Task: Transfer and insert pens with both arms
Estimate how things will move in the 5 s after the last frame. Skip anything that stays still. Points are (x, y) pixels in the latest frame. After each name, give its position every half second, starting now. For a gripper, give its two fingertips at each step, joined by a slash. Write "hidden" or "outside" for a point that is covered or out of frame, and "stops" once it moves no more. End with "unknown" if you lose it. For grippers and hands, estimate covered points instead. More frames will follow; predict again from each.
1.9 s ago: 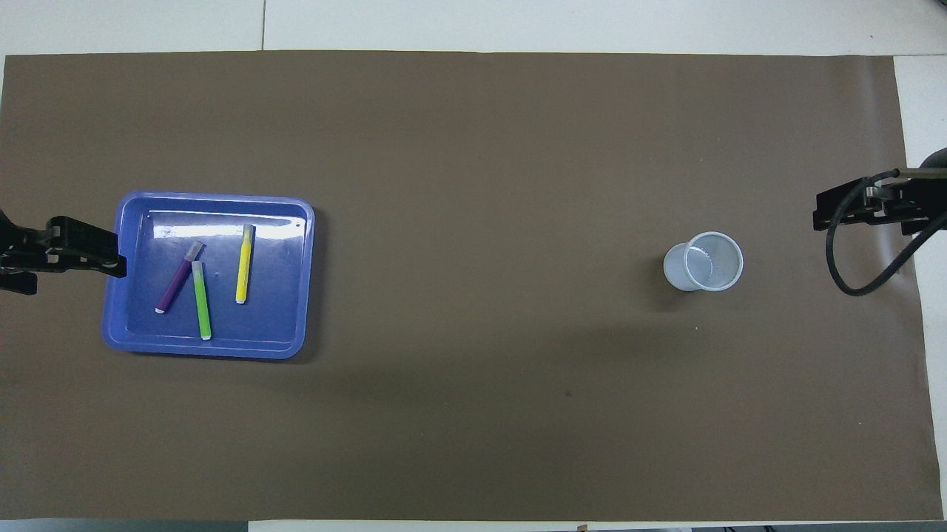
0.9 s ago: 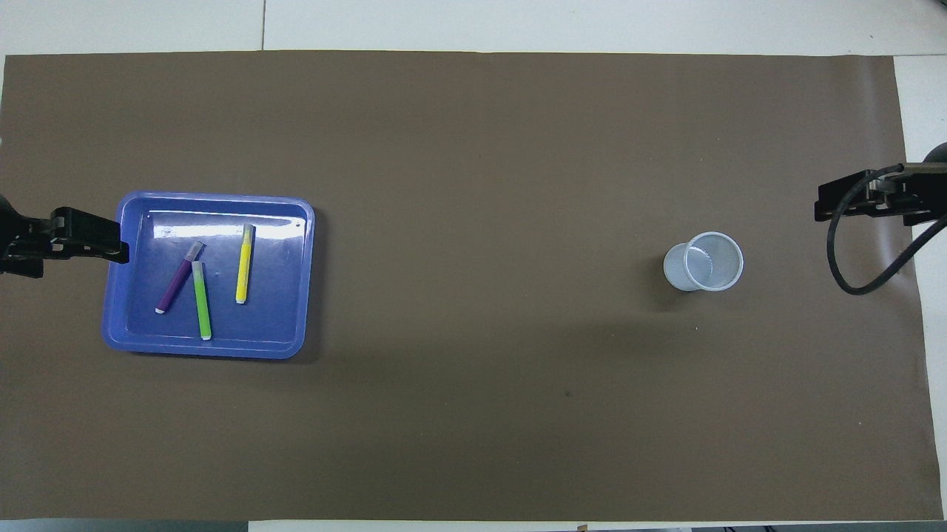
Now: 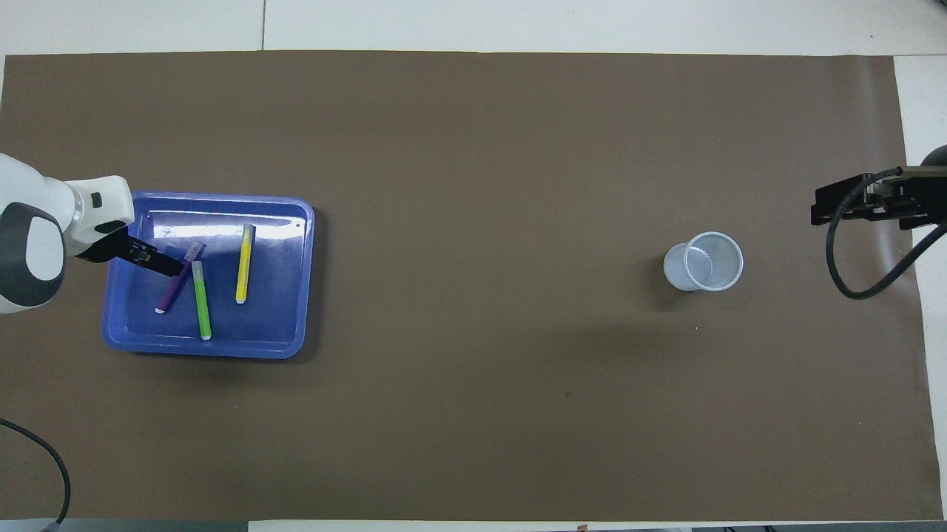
purple pen: (179, 278) (179, 278) (179, 278) (179, 278) (173, 275) (183, 269) (238, 251) (292, 234) (353, 229) (402, 248) (402, 252)
robot's left gripper: (176, 267)/(136, 248) (177, 267)/(143, 250) (180, 267)/(150, 251) (184, 268)/(156, 253) (177, 261)/(169, 257) (175, 261)/(167, 257) (171, 234)/(160, 234) (274, 220)/(265, 229) (347, 212)/(343, 226) (386, 241)/(386, 255) (394, 241)/(394, 255)
robot's right gripper: (901, 220)/(818, 217) (901, 220)/(818, 217) (901, 220)/(818, 217) (902, 220)/(818, 217) (902, 221)/(818, 217) (900, 220)/(817, 217) (887, 221)/(806, 218) (777, 233)/(708, 230) (578, 260)/(514, 251) (480, 264)/(416, 250) (455, 257)/(393, 243)

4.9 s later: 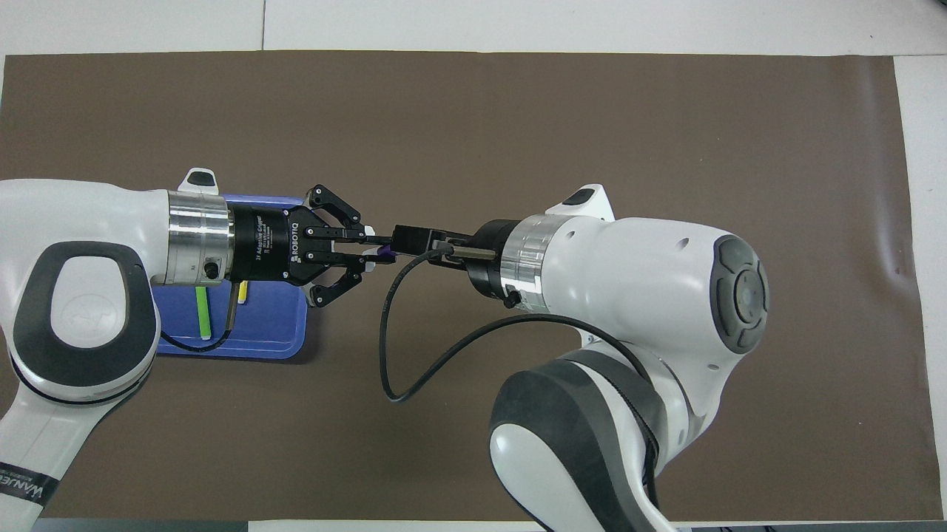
purple pen: (402, 251) (402, 253) (402, 250) (402, 248) (434, 239) (531, 222) (637, 225) (714, 234) (729, 248) (711, 255) (704, 257)
robot's left gripper: (391, 241)/(392, 255) (394, 243)/(395, 256) (393, 243)/(394, 257) (393, 243)/(394, 257) (393, 237)/(394, 260) (370, 215)/(367, 288) (297, 247)/(263, 297) (224, 270)/(170, 284) (213, 255)/(162, 261) (216, 260)/(172, 265) (216, 271)/(178, 275)
robot's right gripper: (458, 257)/(396, 243) (453, 253)/(390, 240) (448, 255)/(390, 244) (420, 251)/(408, 248) (430, 244)/(418, 241) (548, 217)/(535, 215) (661, 220)/(649, 219) (757, 235)/(745, 236) (742, 246)/(731, 246) (725, 252)/(715, 253) (721, 253)/(710, 254)

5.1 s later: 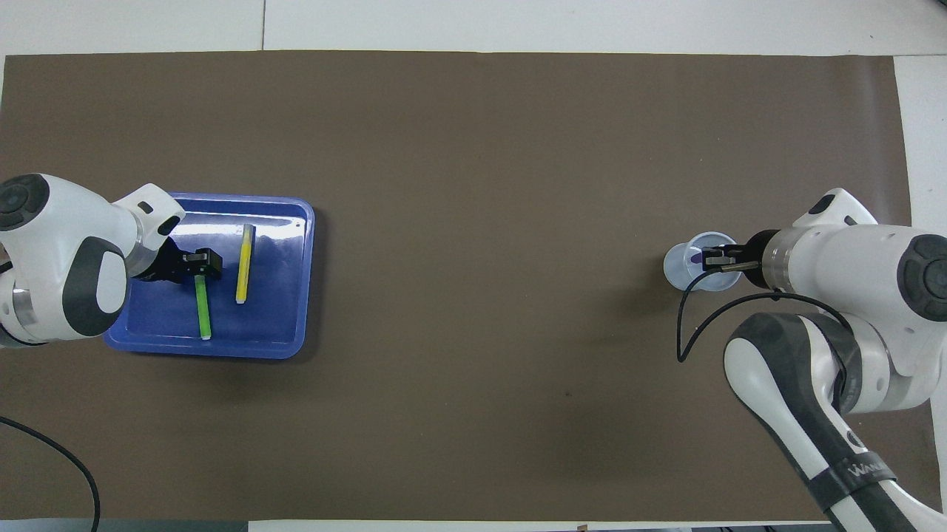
green pen: (201, 300) (197, 299) (203, 288) (266, 258) (332, 232) (403, 247) (429, 256) (434, 255) stops
robot's left gripper: (216, 271)/(179, 275) (202, 272)/(193, 273) (185, 258)/(175, 260) (237, 227)/(228, 233) (316, 216)/(312, 228) (391, 239)/(389, 252) (414, 250)/(414, 263) (418, 247)/(418, 260) stops
robot's right gripper: (724, 253)/(706, 255) (755, 243)/(700, 248) (824, 235)/(751, 239) (872, 224)/(791, 225) (817, 226)/(741, 222) (656, 215)/(598, 199) (547, 236)/(486, 219) (496, 248)/(434, 235) (479, 249)/(417, 236) (489, 273)/(424, 264) (486, 256)/(425, 246)

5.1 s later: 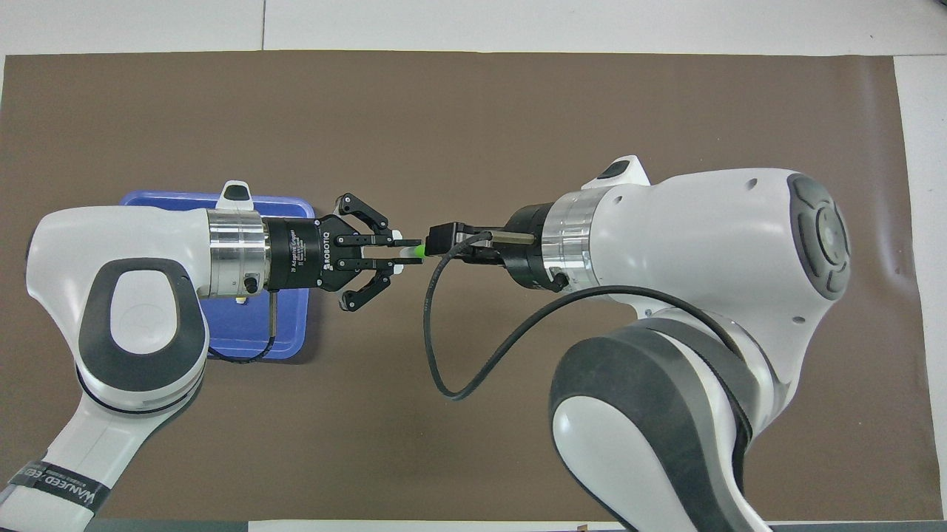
purple pen: hidden hidden hidden (701, 259) (701, 259) (697, 263) (718, 265) (723, 264) (717, 258) (718, 257) (710, 258)
green pen: (435, 250) (437, 248) (470, 234) (585, 232) (702, 261) (715, 275) (717, 278) (714, 276) (708, 276) stops
robot's left gripper: (417, 242)/(417, 255) (417, 242)/(418, 255) (405, 211)/(413, 258) (376, 216)/(374, 284) (260, 251)/(223, 290) (235, 265)/(181, 274) (258, 264)/(208, 267) (261, 267)/(220, 269) (261, 269)/(229, 270) (251, 270)/(242, 271) (239, 262)/(230, 263)
robot's right gripper: (478, 256)/(430, 248) (459, 245)/(447, 243) (482, 234)/(470, 233) (613, 226)/(600, 224) (720, 259)/(708, 259) (734, 276)/(723, 277) (733, 275)/(722, 276) (731, 274)/(720, 274) (724, 272)/(714, 273) (724, 268)/(713, 268) (744, 266)/(699, 268)

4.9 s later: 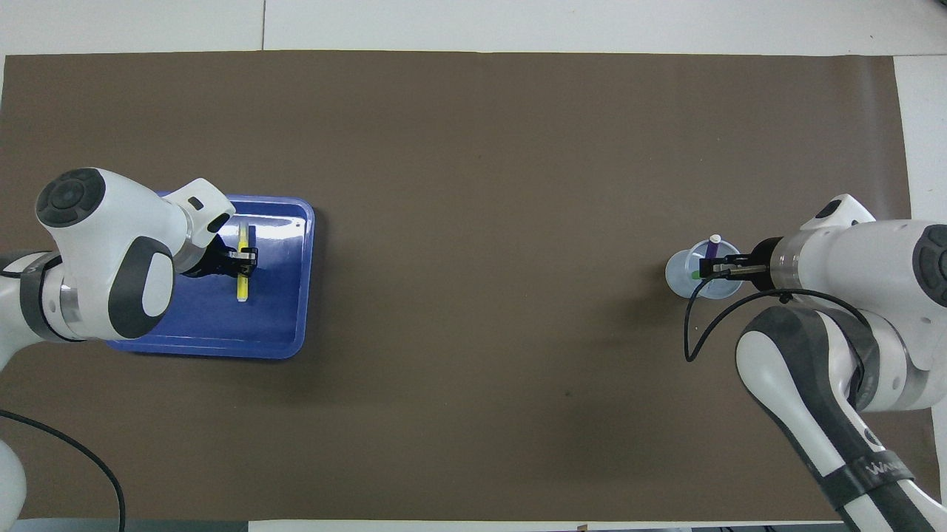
yellow pen: (243, 262) (217, 242) (236, 241) (293, 222) (321, 226) (425, 253) (426, 250) (426, 251) (426, 252) (452, 251) (573, 234)
robot's left gripper: (242, 265)/(233, 265) (220, 250)/(210, 251) (253, 234)/(245, 241) (309, 216)/(305, 228) (373, 222)/(373, 235) (427, 241)/(430, 254) (427, 238)/(430, 251) (427, 240)/(430, 253) (428, 243)/(431, 255) (425, 239)/(430, 258) (379, 214)/(396, 285)
robot's right gripper: (742, 267)/(700, 268) (766, 252)/(707, 254) (817, 237)/(748, 241) (848, 198)/(768, 201) (683, 198)/(620, 188) (548, 206)/(483, 185) (504, 227)/(436, 217) (479, 236)/(412, 232) (450, 236)/(432, 236) (447, 235)/(435, 235) (562, 193)/(550, 192)

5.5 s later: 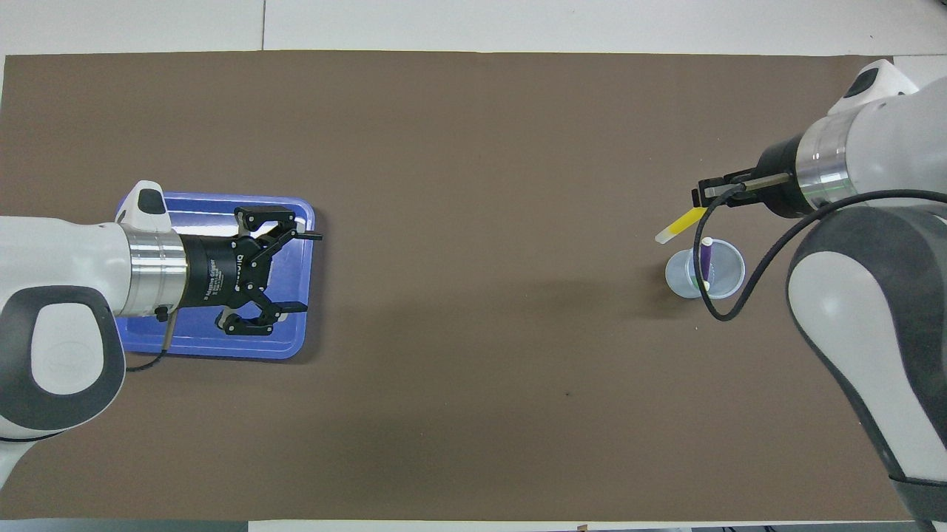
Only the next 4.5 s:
yellow pen: (688, 219) (751, 238) (746, 252) (733, 260) (725, 262) stops
robot's left gripper: (320, 234)/(310, 300) (230, 246)/(180, 285) (138, 245)/(59, 257) (106, 259)/(18, 264) (117, 253)/(32, 256) (123, 249)/(38, 250) (118, 249)/(32, 250) (109, 248)/(24, 251) stops
robot's right gripper: (705, 196)/(693, 198) (770, 221)/(759, 225) (762, 237)/(751, 241) (746, 246)/(735, 249) (740, 246)/(729, 249) (757, 239)/(719, 251) (812, 213)/(749, 227) (870, 198)/(791, 205) (884, 212)/(799, 214) (896, 221)/(812, 220)

